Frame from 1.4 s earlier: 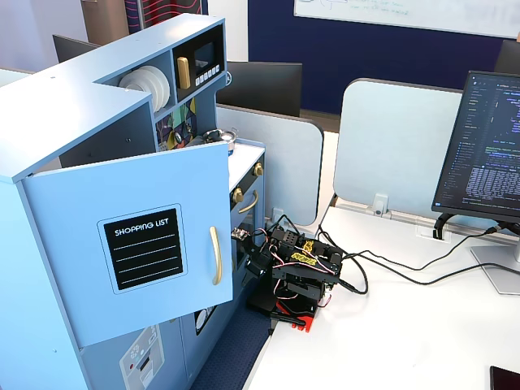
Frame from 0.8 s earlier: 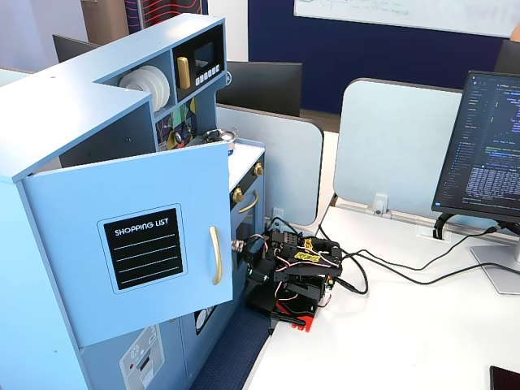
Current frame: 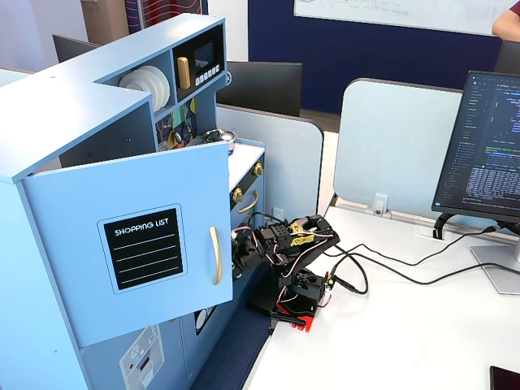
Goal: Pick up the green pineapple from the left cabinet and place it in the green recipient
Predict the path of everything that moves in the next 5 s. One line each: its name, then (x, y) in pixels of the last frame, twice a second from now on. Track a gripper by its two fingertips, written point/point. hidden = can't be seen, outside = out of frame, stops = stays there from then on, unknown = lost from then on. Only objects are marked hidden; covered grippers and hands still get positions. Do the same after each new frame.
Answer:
black robot gripper: (216, 283)/(212, 275) (204, 272)/(201, 258) (190, 261)/(187, 243) (173, 255)/(170, 236) (157, 254)/(156, 235) (150, 253)/(149, 236) (144, 252)/(143, 238) (141, 249)/(140, 239) (148, 242)/(147, 232) (163, 232)/(164, 221) (183, 210)/(185, 200)

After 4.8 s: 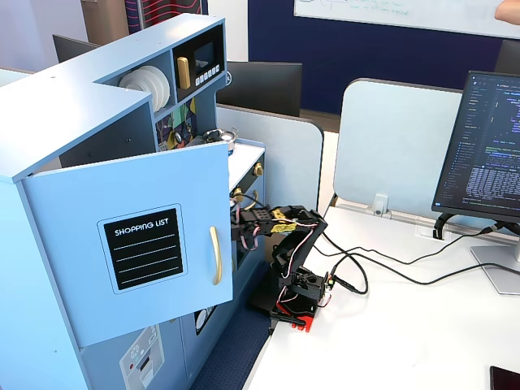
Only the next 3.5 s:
green toy pineapple: hidden hidden hidden (186, 143) (163, 150) hidden hidden hidden
black robot gripper: (180, 222)/(182, 211) (186, 192)/(190, 183) (192, 163)/(198, 154) (185, 149)/(192, 141) (162, 159)/(168, 151) (157, 167)/(165, 156) (156, 169)/(168, 154) (185, 184)/(195, 169)

